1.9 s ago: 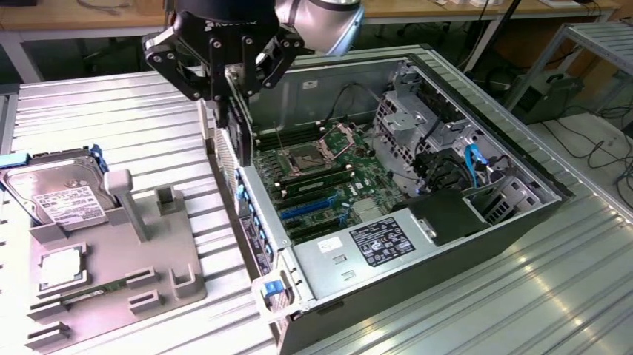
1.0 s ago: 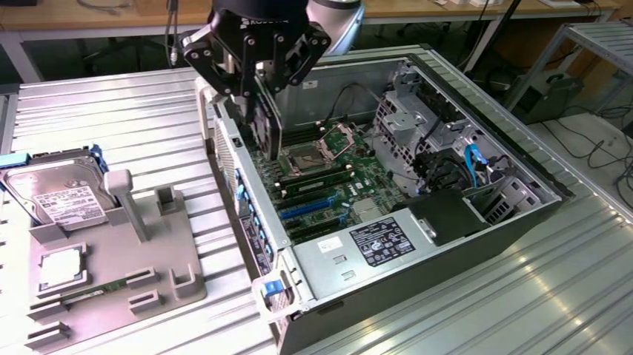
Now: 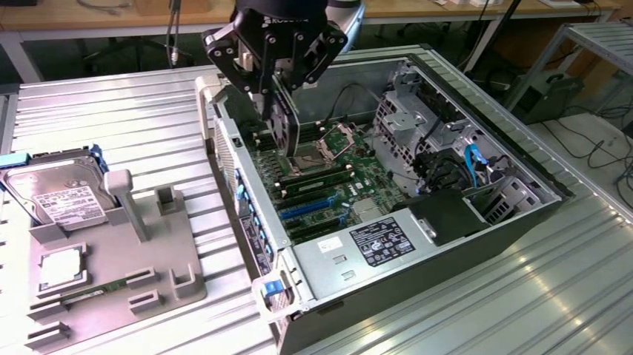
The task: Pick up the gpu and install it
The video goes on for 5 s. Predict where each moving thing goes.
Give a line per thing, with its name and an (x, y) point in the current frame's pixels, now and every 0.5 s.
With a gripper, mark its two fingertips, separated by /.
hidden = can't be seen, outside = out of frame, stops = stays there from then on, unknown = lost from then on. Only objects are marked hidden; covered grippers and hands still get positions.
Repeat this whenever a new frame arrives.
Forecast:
green graphics card with black fan: (280, 107) (288, 106) (296, 105) (304, 103) (313, 101) (321, 100) (329, 98) (336, 96) (343, 94) (350, 93) (357, 91)
gripper: (281, 113)/(265, 115) (289, 111)/(274, 114) (296, 110)/(281, 113) (305, 108)/(290, 111) (313, 107)/(298, 110) (320, 106)/(306, 108) (328, 104)/(315, 107) (335, 103)/(321, 106) (342, 102)/(329, 104) (349, 101)/(336, 103) (358, 99)/(346, 102)

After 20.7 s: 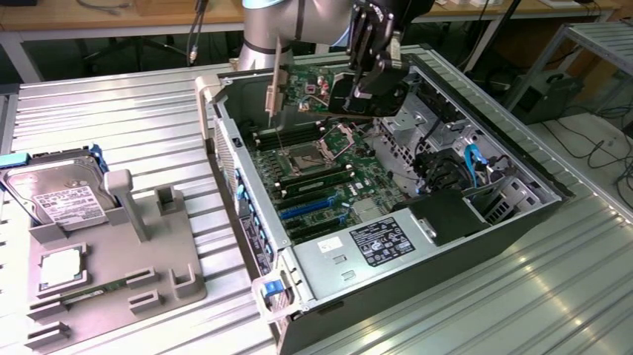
green graphics card with black fan: (340, 92) (340, 92) (340, 93) (340, 93) (340, 95) (340, 96) (341, 97) (342, 99) (342, 101) stops

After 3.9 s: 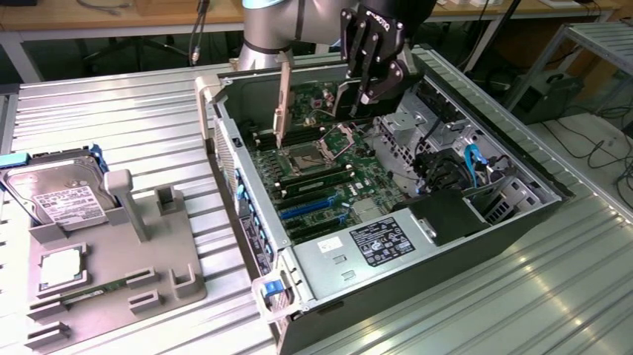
green graphics card with black fan: (342, 101) (342, 102) (342, 104) (342, 106) (342, 108) (341, 109) (340, 111) (340, 112) (339, 114) stops
gripper: (351, 105)/(358, 115) (351, 107)/(358, 116) (351, 107)/(358, 117) (351, 108)/(358, 118) (351, 110)/(357, 120) (350, 112)/(357, 122) (350, 113)/(356, 123) (350, 115)/(356, 124) (349, 116)/(356, 126) stops

